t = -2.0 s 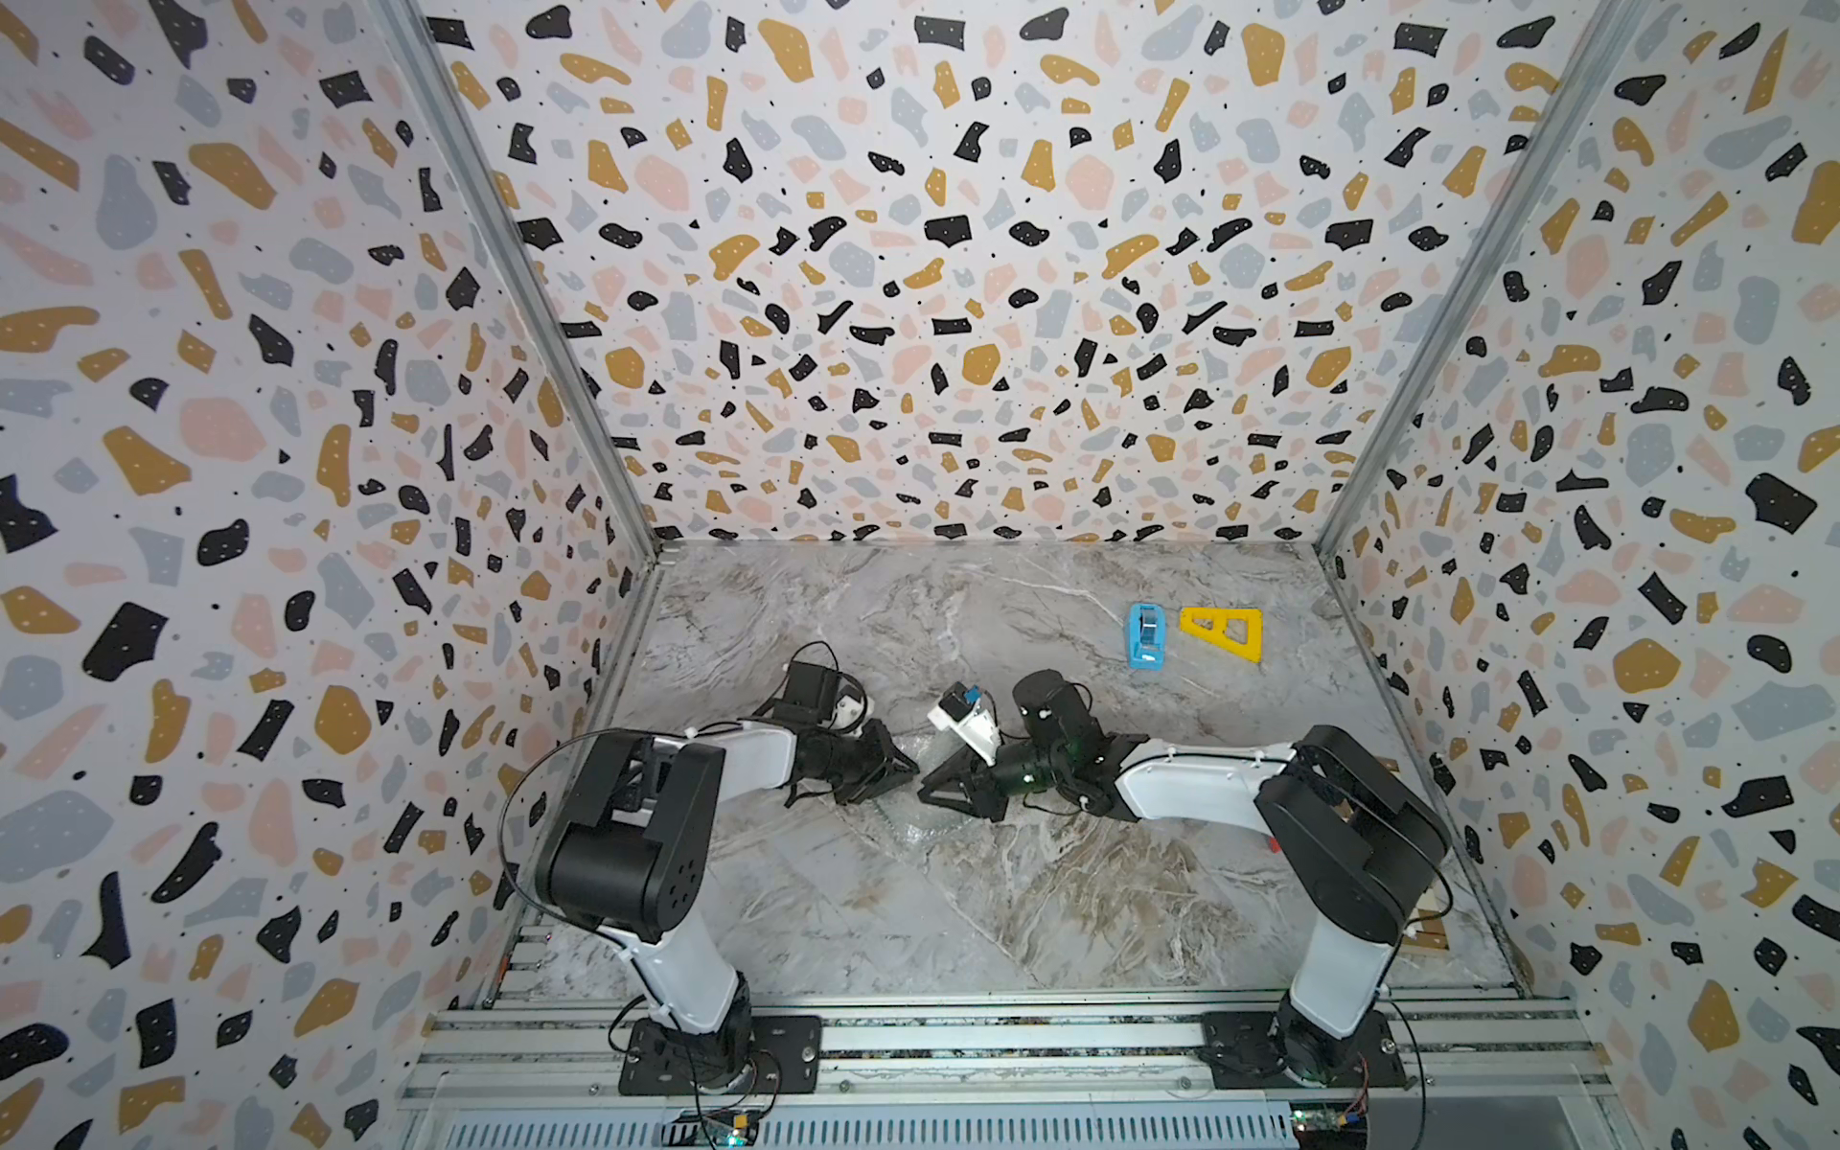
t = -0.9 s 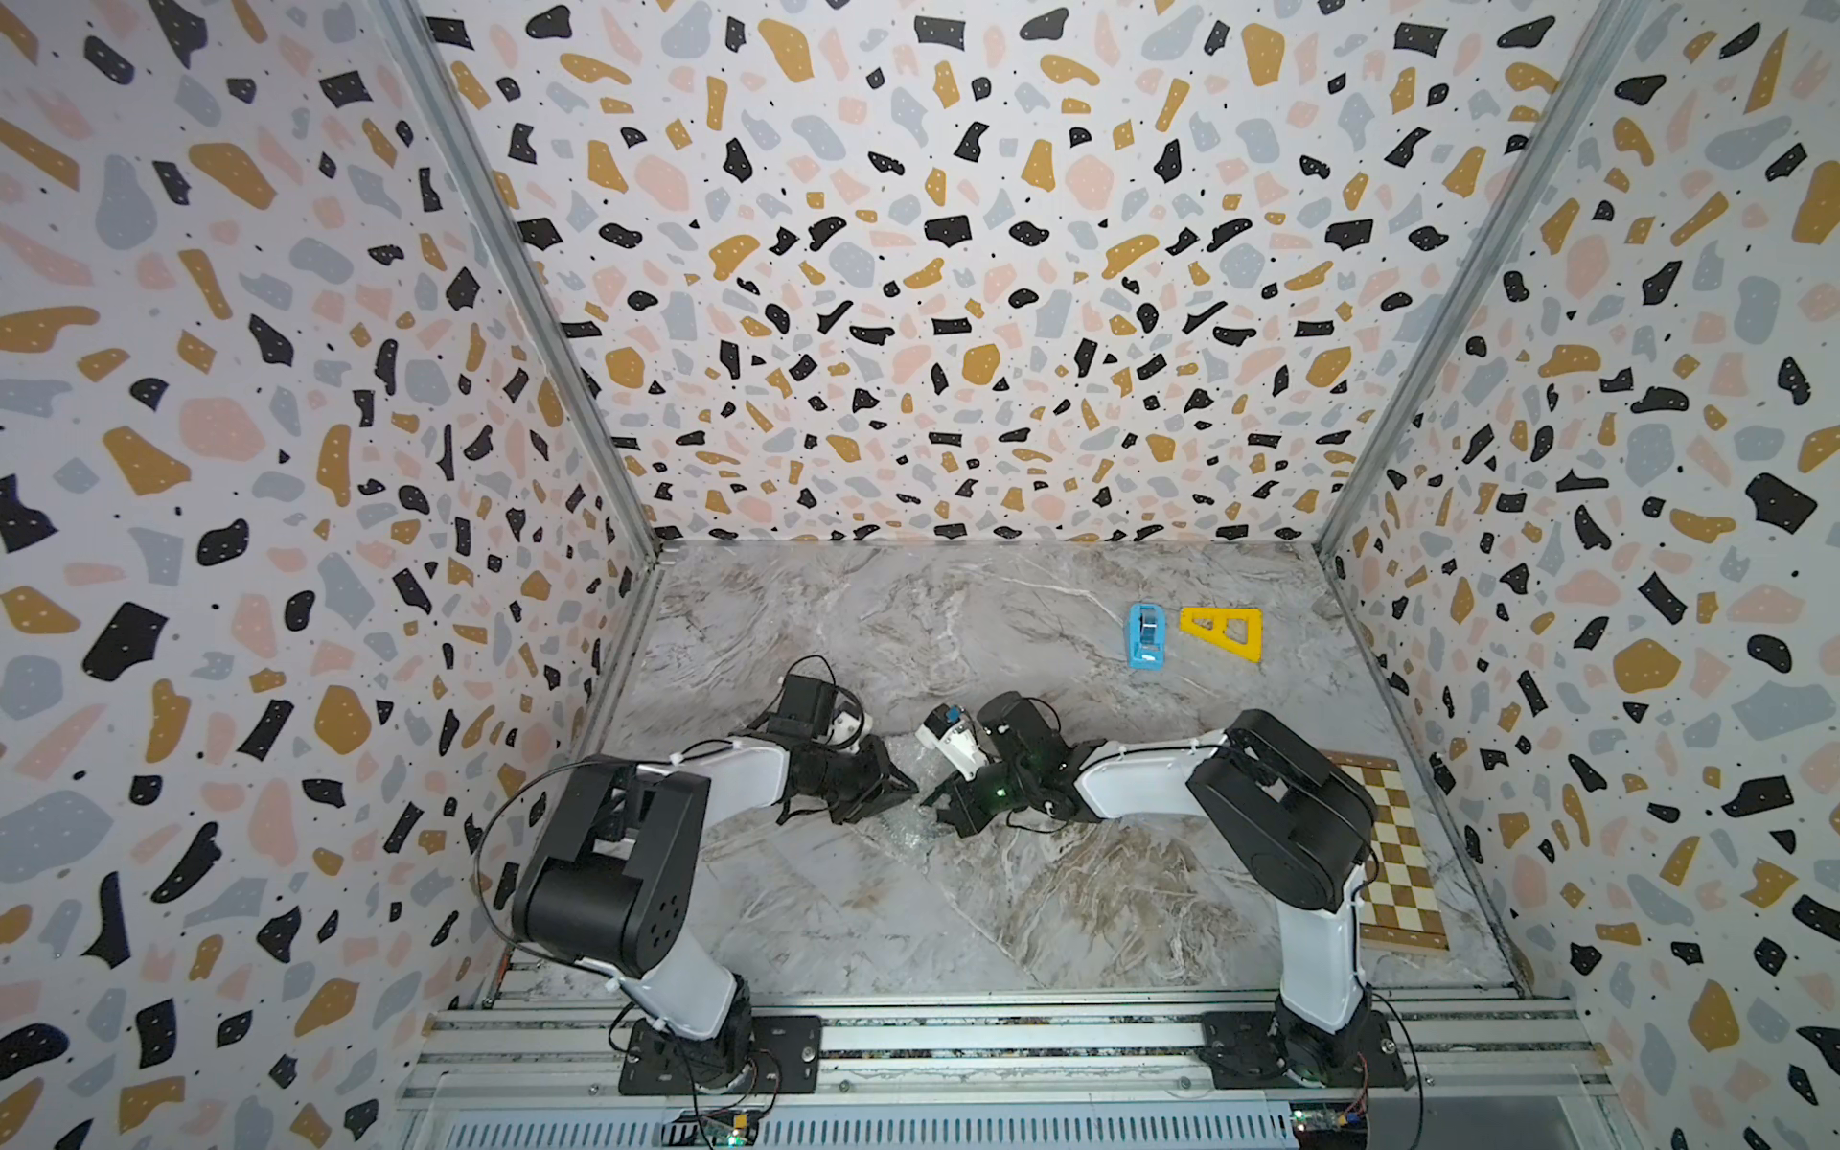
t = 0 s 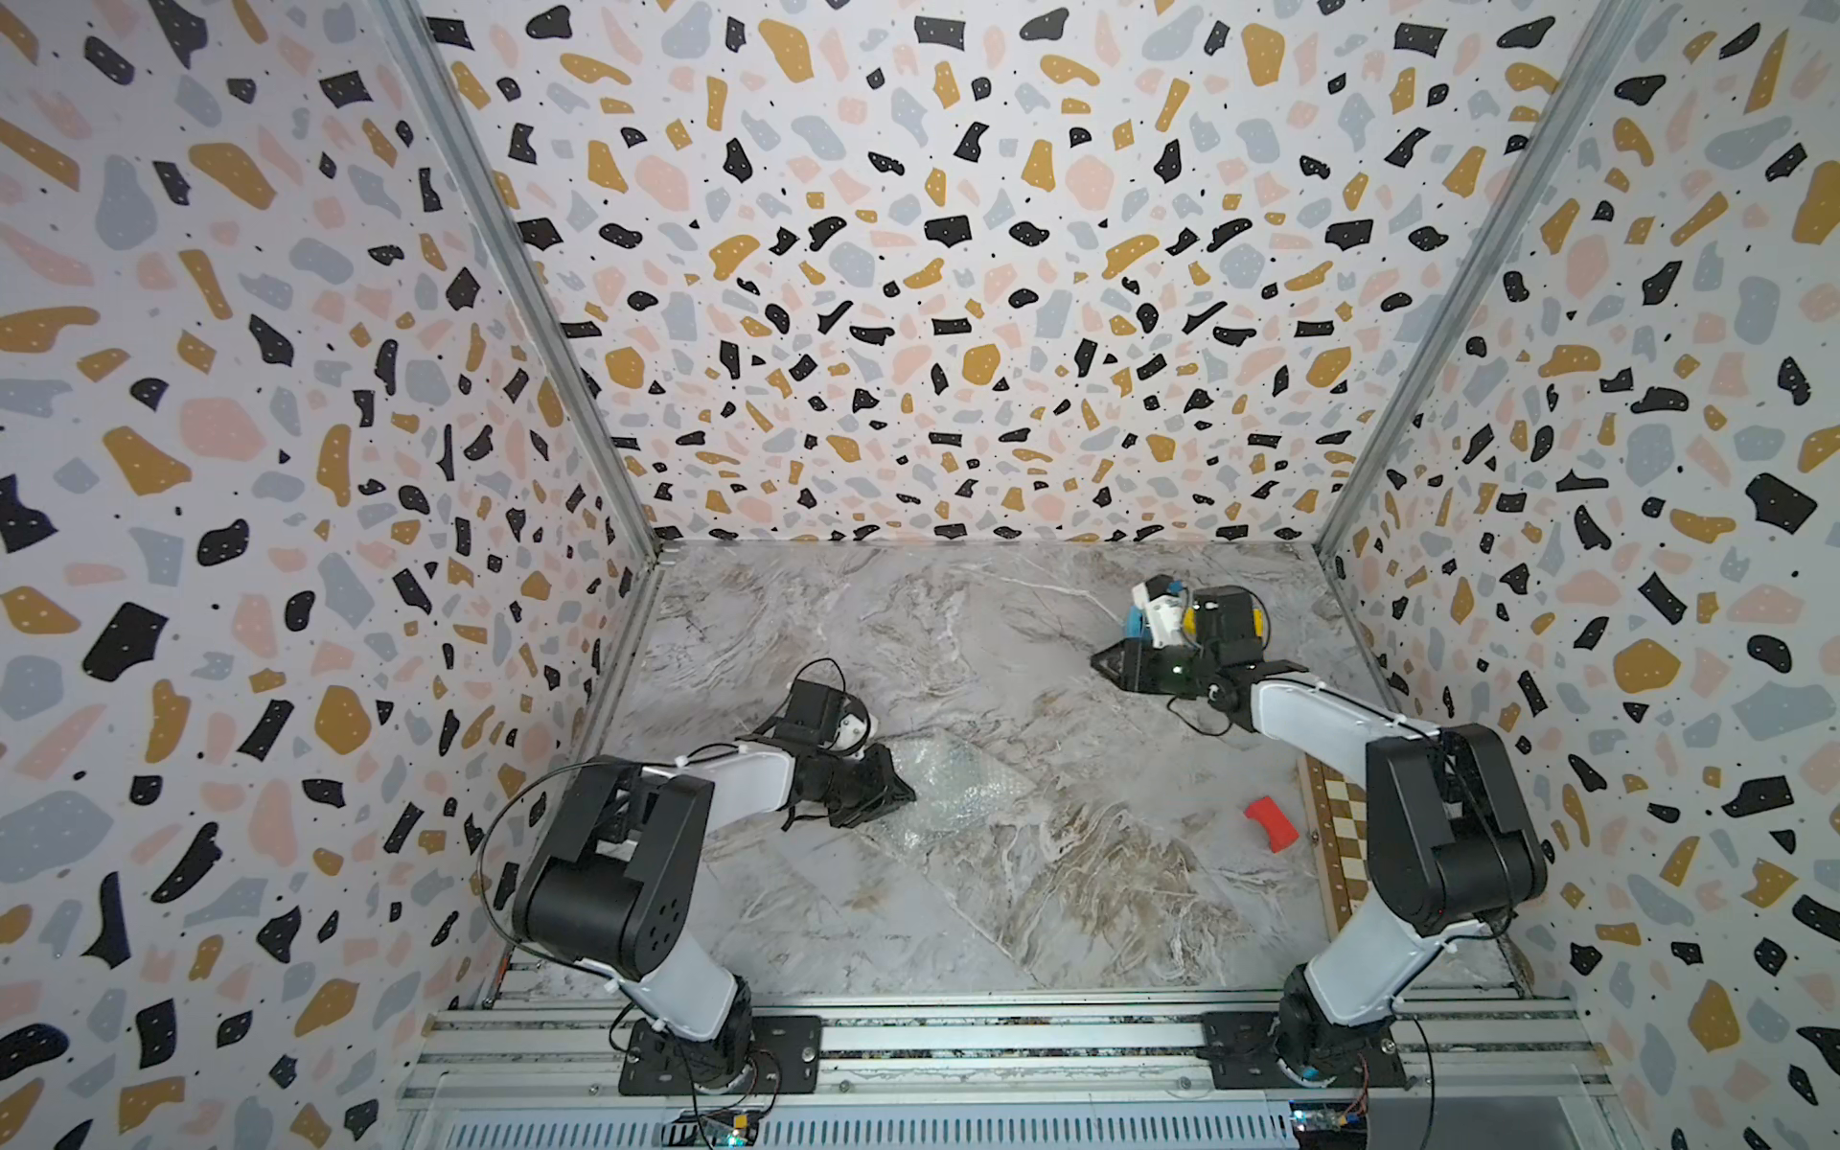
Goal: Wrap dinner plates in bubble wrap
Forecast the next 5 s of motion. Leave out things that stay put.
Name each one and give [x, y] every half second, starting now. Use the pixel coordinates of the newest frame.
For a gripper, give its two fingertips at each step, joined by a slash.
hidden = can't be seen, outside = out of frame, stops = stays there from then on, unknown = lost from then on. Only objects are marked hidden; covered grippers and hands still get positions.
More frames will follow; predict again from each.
right gripper: [1090, 658]/[1098, 670] [1160, 625]/[1169, 637] [1142, 646]/[1153, 657] [1133, 658]/[1144, 667] [1128, 661]/[1137, 670] [1138, 661]/[1147, 670] [1134, 664]/[1142, 672] [1139, 662]/[1145, 668] [1144, 639]/[1150, 645] [1144, 651]/[1150, 657] [1147, 668]/[1153, 674]

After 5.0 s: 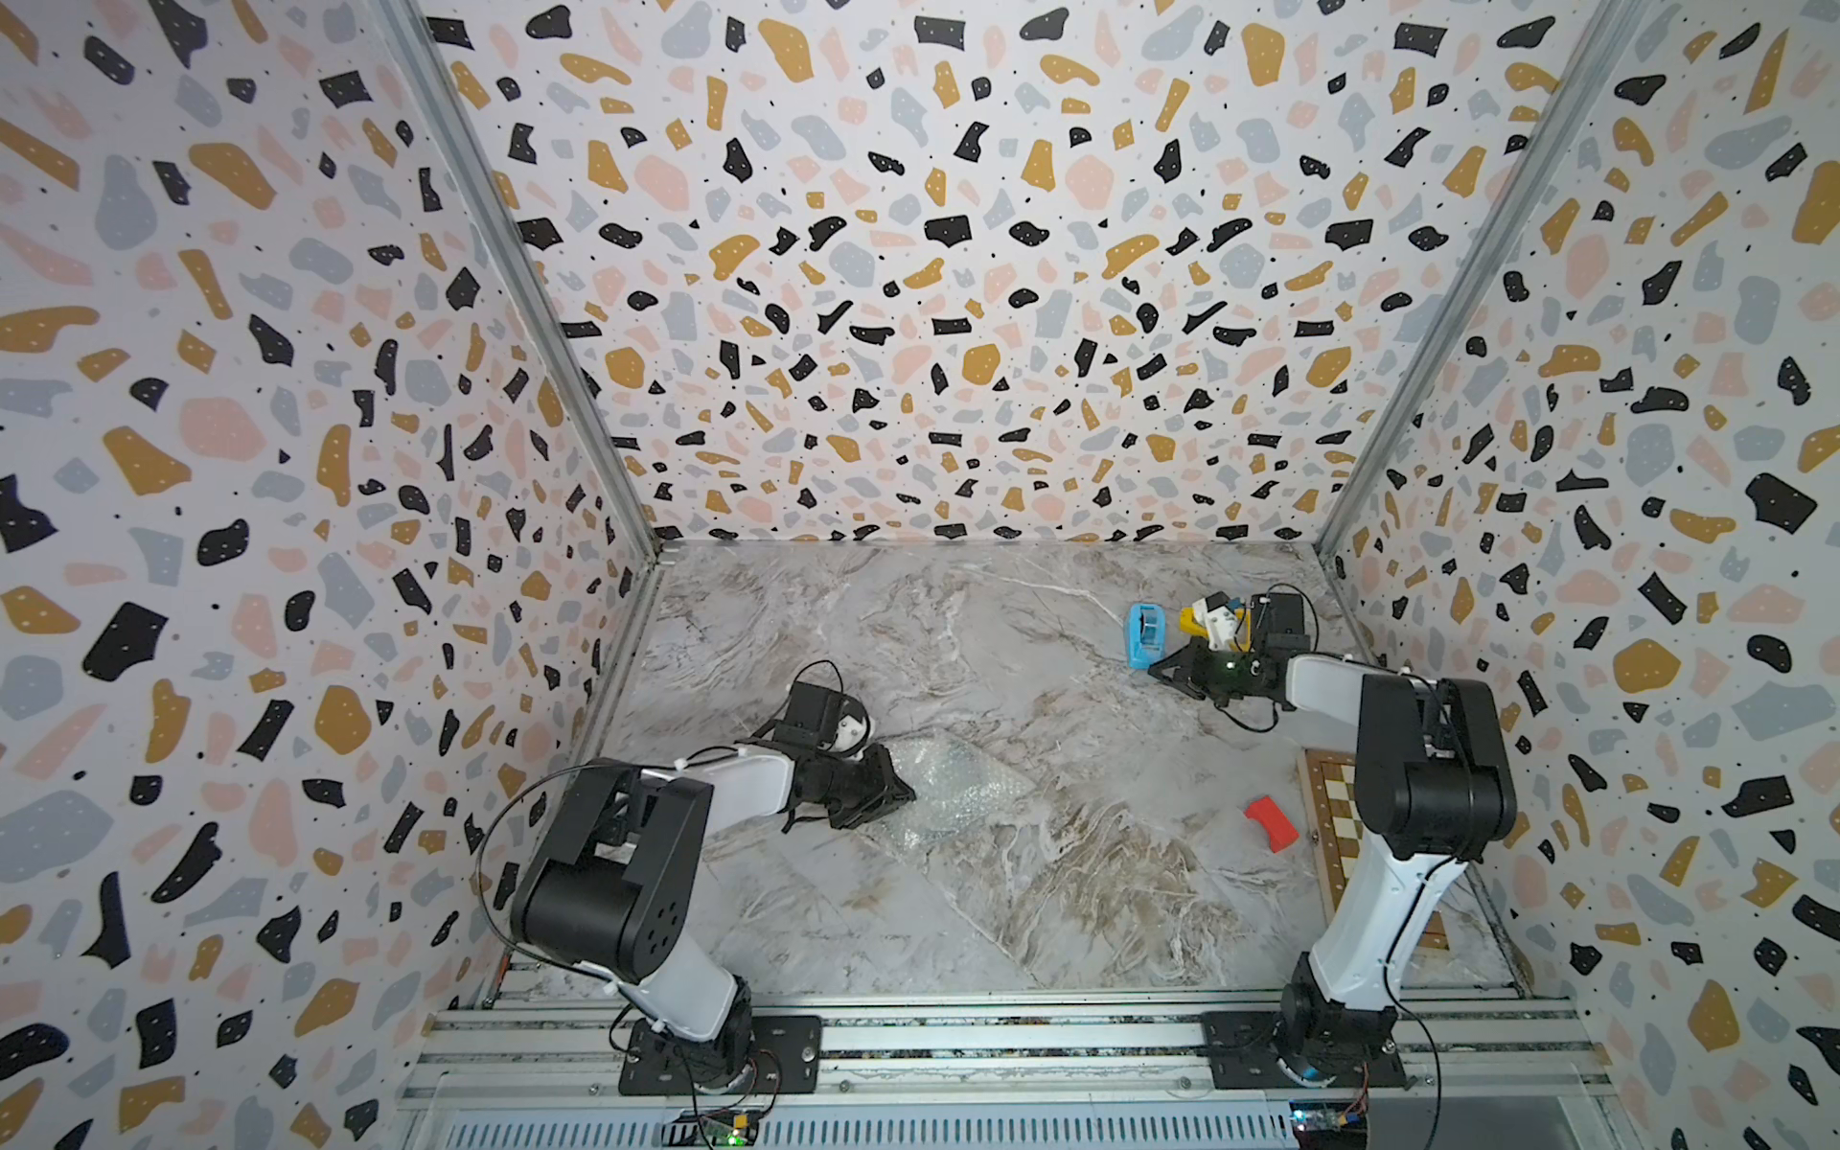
left gripper: [917, 791]/[911, 799] [917, 791]/[911, 799] [917, 791]/[911, 799] [917, 791]/[911, 799] [917, 791]/[911, 799] [917, 791]/[911, 800] [914, 793]/[909, 802] [914, 793]/[909, 802] [913, 793]/[905, 804] [905, 785]/[890, 802] [904, 746]/[886, 764]
right gripper: [1147, 667]/[1153, 673] [1141, 681]/[1150, 687] [1147, 684]/[1156, 690] [1162, 687]/[1170, 693] [1146, 700]/[1154, 708] [1023, 722]/[1029, 727] [958, 796]/[964, 802] [941, 819]/[948, 825] stops

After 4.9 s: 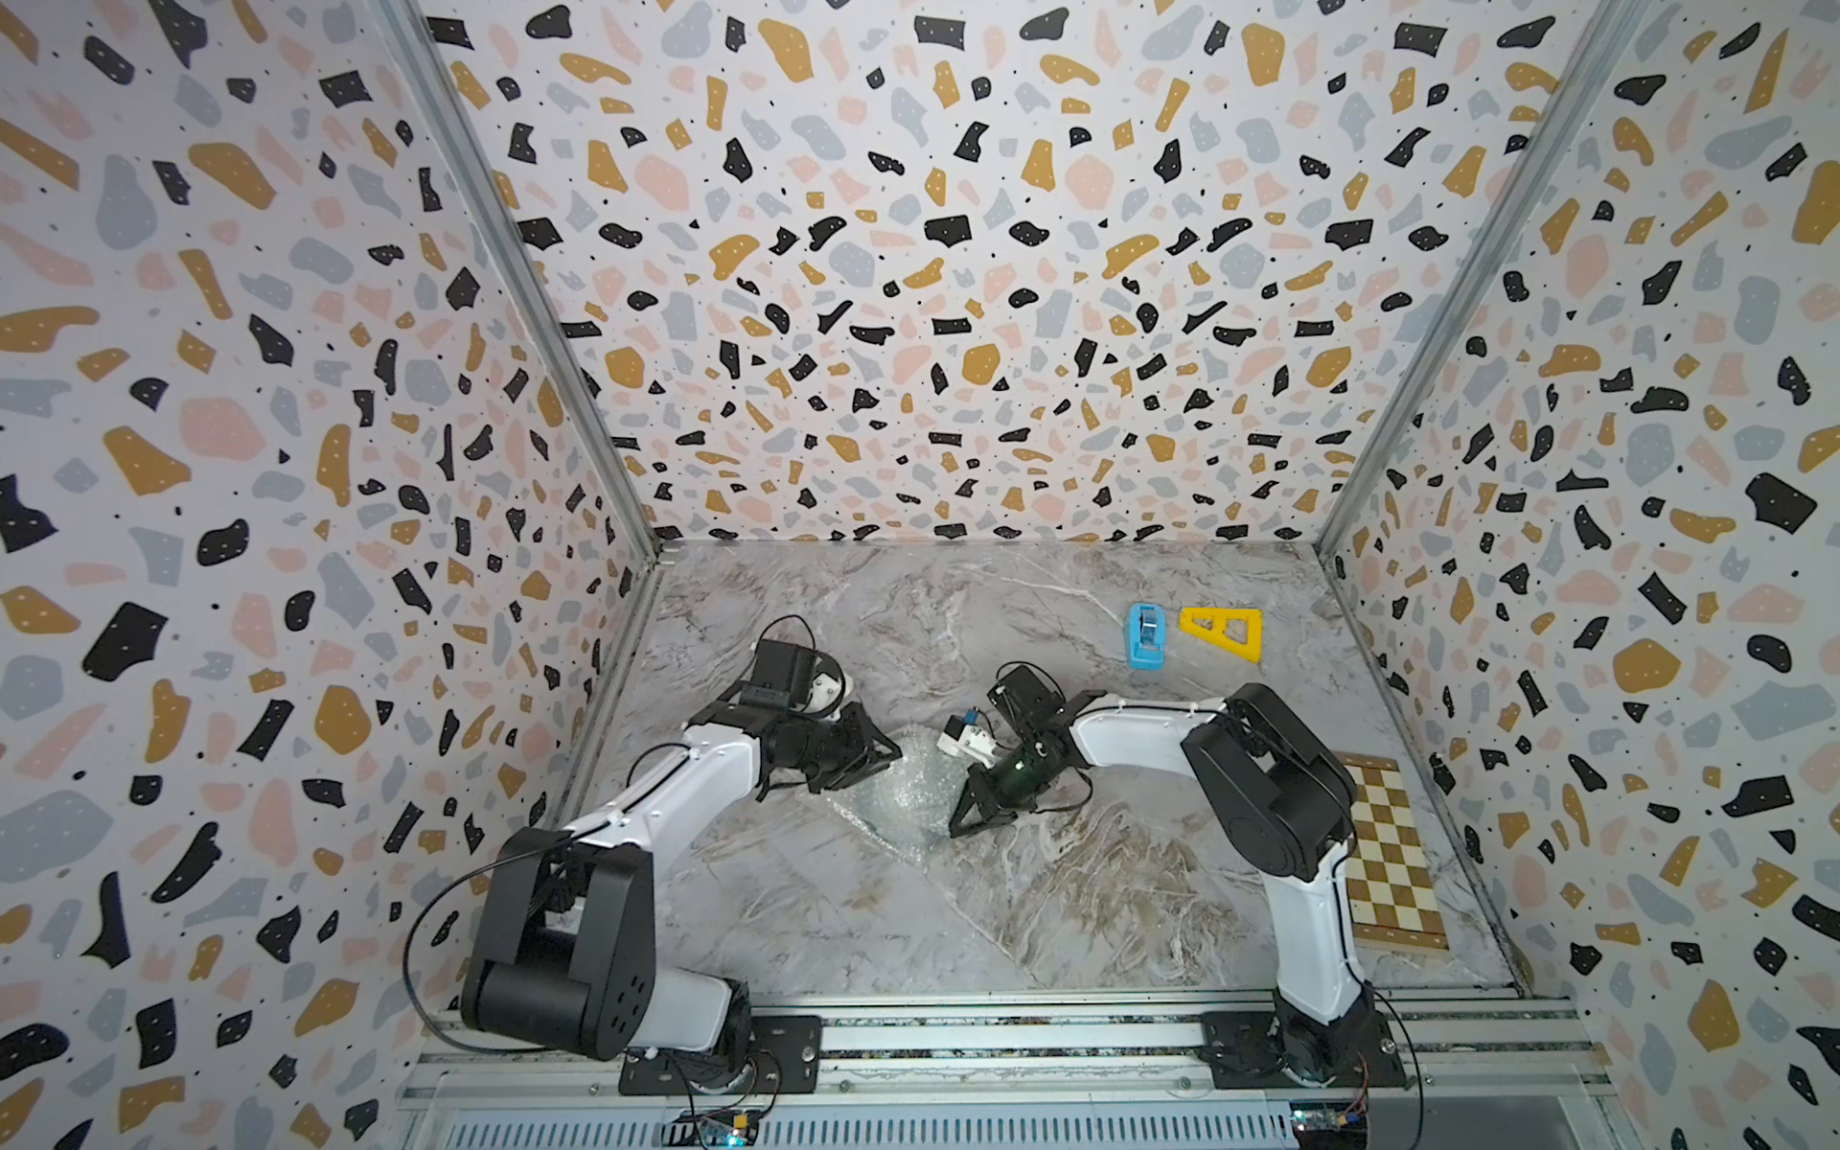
left gripper: [903, 750]/[886, 768] [907, 730]/[888, 749] [940, 785]/[926, 799] [943, 804]/[930, 814] stops

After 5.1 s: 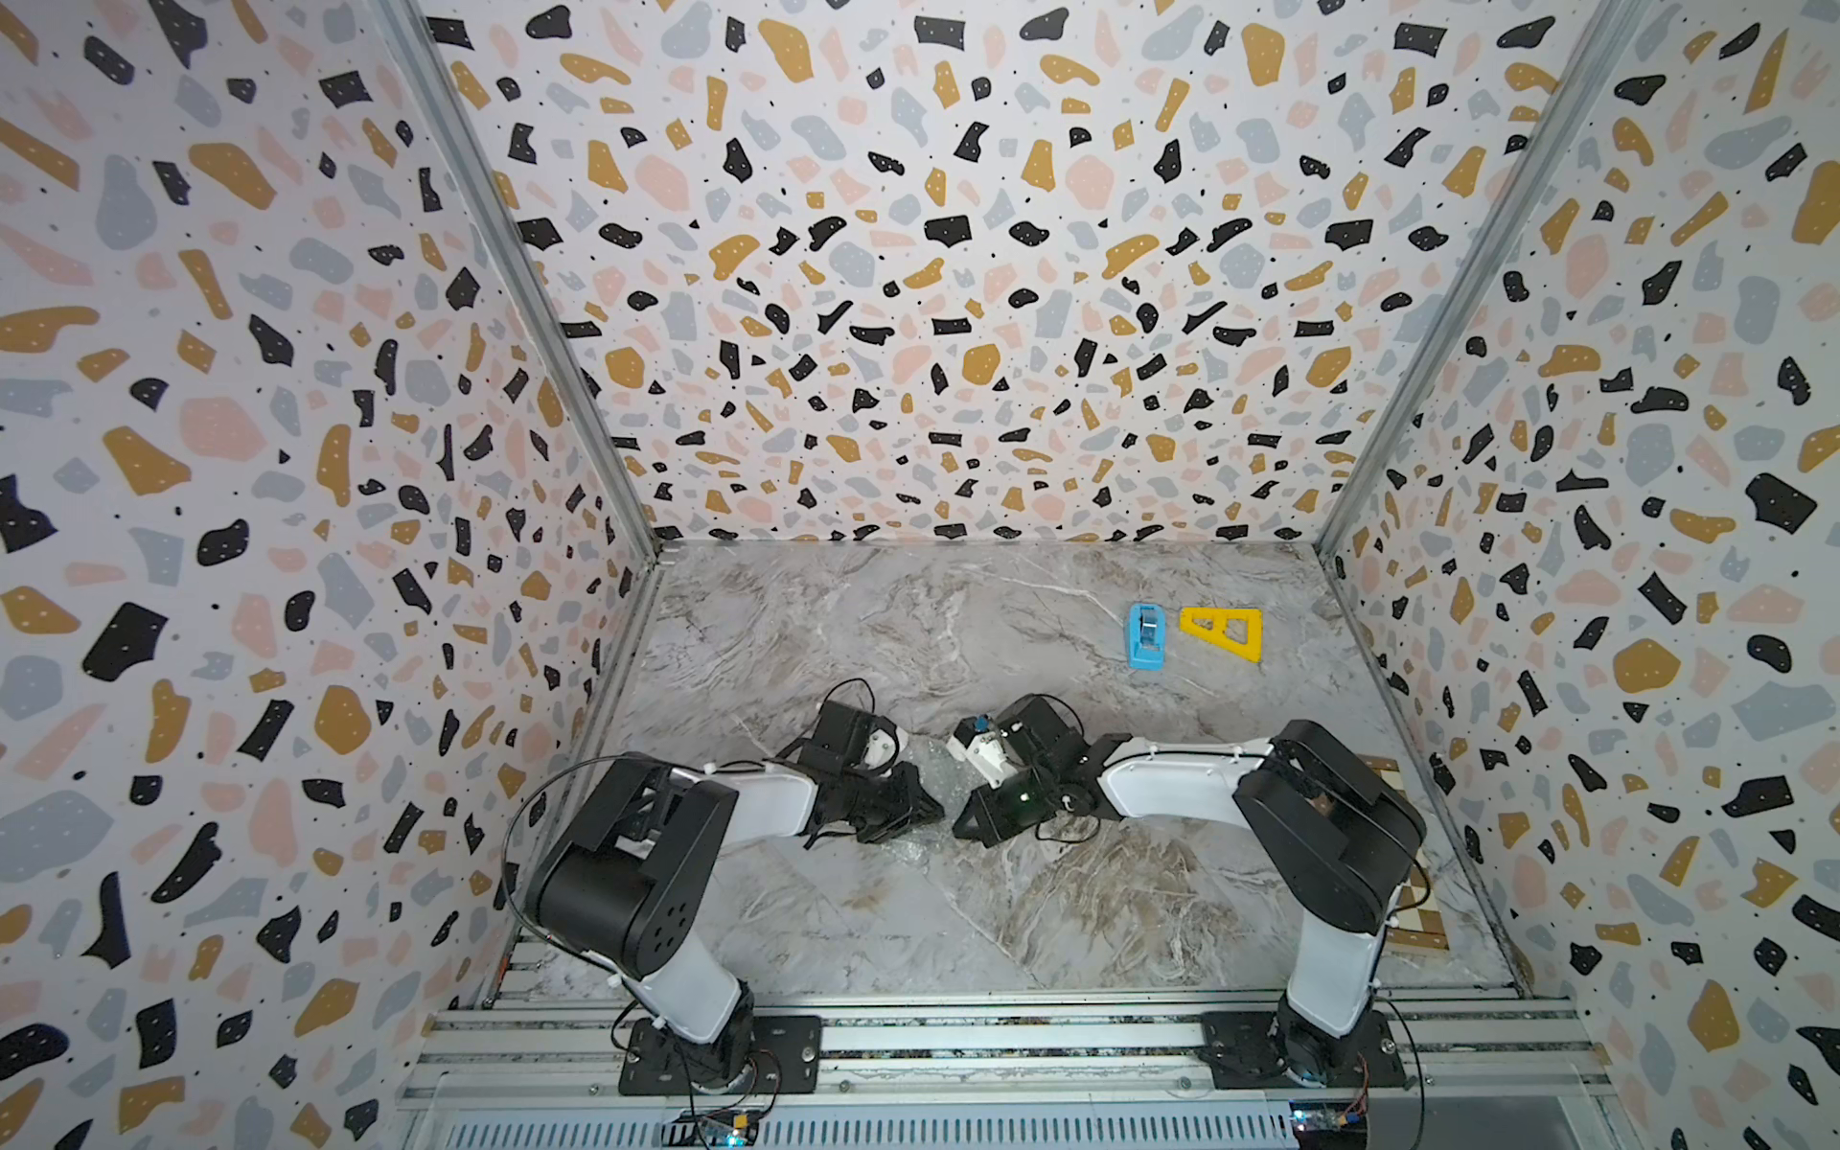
plate in clear bubble wrap: [937, 796] [931, 799] [917, 802] [898, 803] [881, 806] [872, 816] stops
left gripper: [946, 811]/[937, 819] [943, 811]/[934, 819] [930, 815]/[921, 824] [900, 800]/[888, 815] [895, 788]/[881, 805] [881, 815]/[869, 827] stops
right gripper: [952, 831]/[960, 837] [957, 822]/[966, 828] [929, 837]/[941, 843] [935, 836]/[946, 843] [932, 814]/[944, 823] [896, 797]/[905, 806] [875, 850]/[887, 856] [879, 862]/[891, 868] [889, 865]/[898, 871] [906, 850]/[917, 856] [899, 854]/[911, 860]

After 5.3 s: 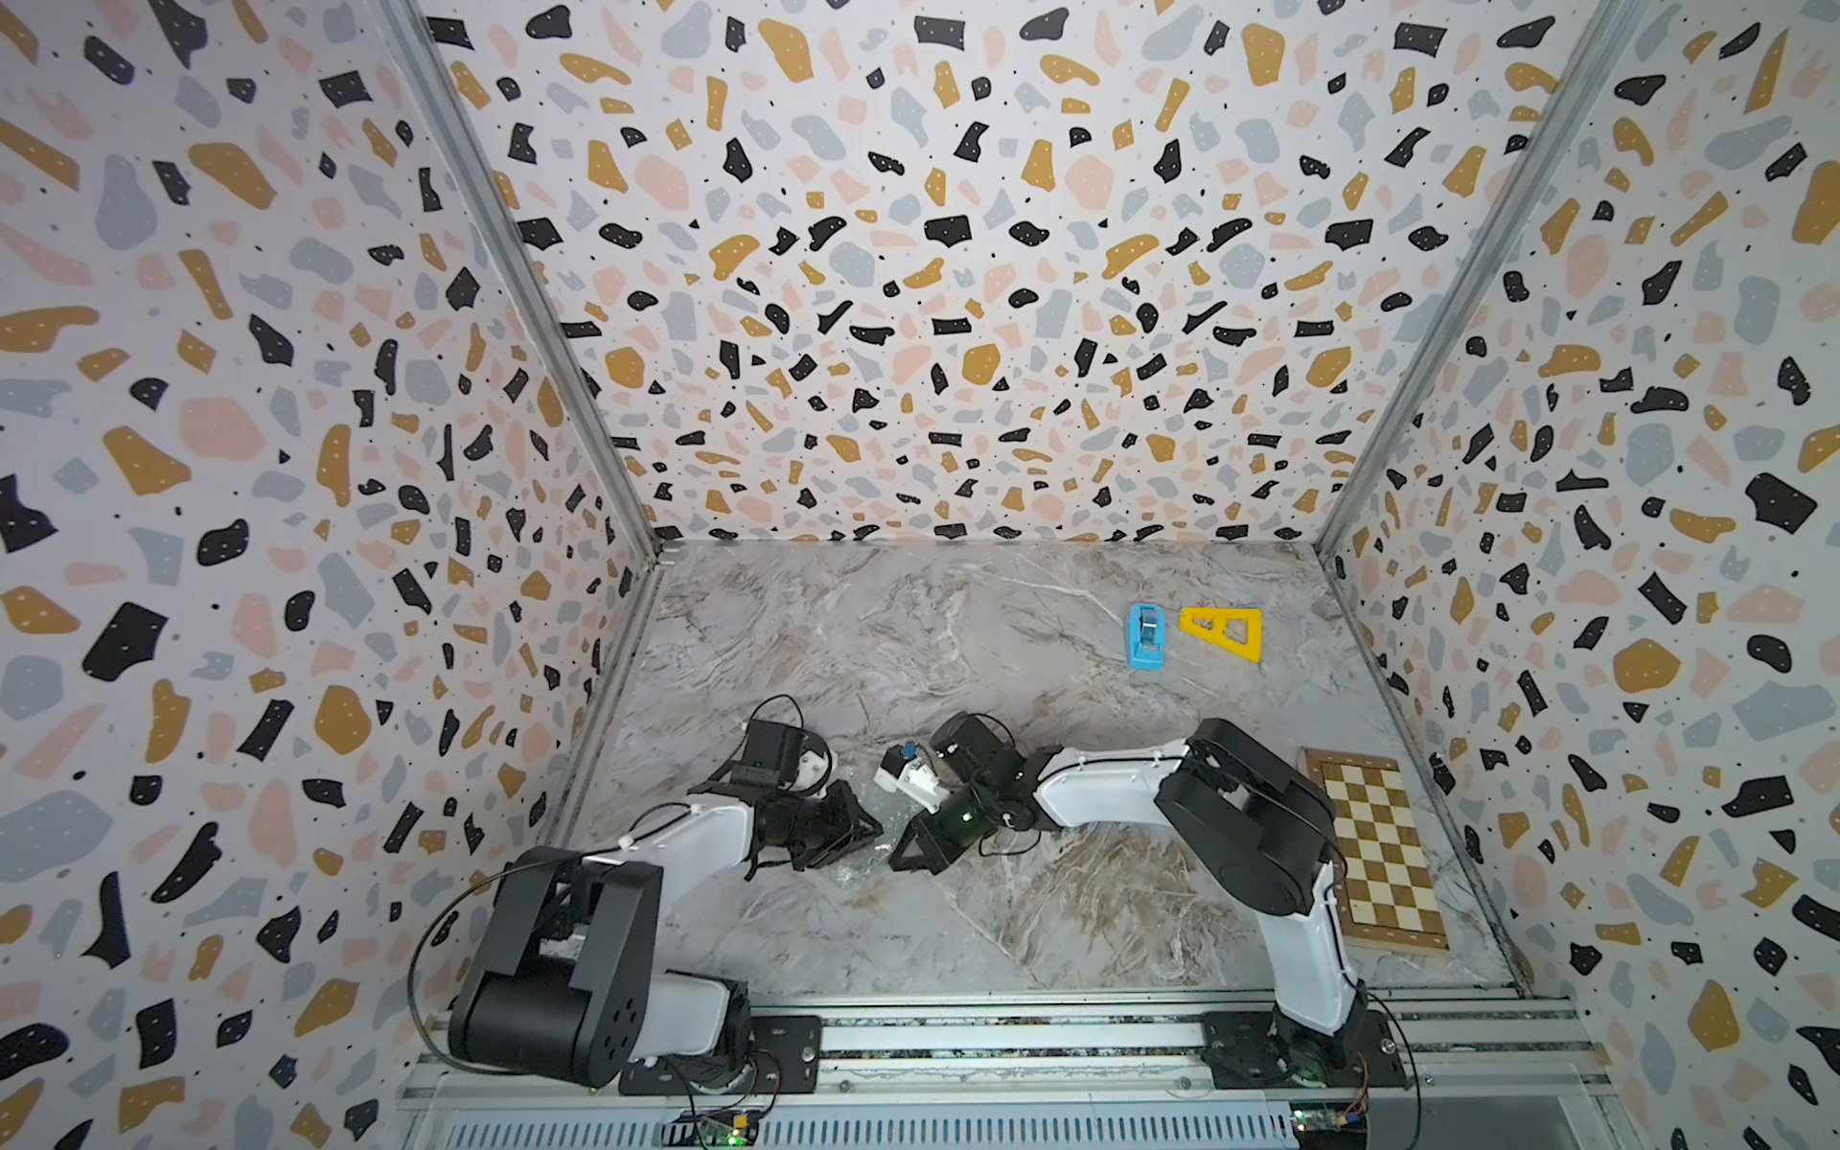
left gripper: [883, 828]/[871, 839] [884, 819]/[869, 834] [880, 806]/[862, 825] [863, 811]/[843, 831] [853, 830]/[830, 852] [828, 824]/[805, 851] [808, 797]/[783, 833] [778, 765]/[757, 798] [742, 745]/[740, 775] [739, 731]/[754, 769] [788, 727]/[802, 776]
right gripper: [888, 862]/[900, 868] [907, 844]/[916, 849] [925, 828]/[934, 833] [924, 811]/[933, 819] [868, 838]/[876, 844] [852, 839]/[861, 847] [856, 821]/[865, 830] [925, 769]/[936, 780] [1081, 706]/[1081, 733] [1205, 681]/[1192, 728] [1213, 704]/[1202, 759]

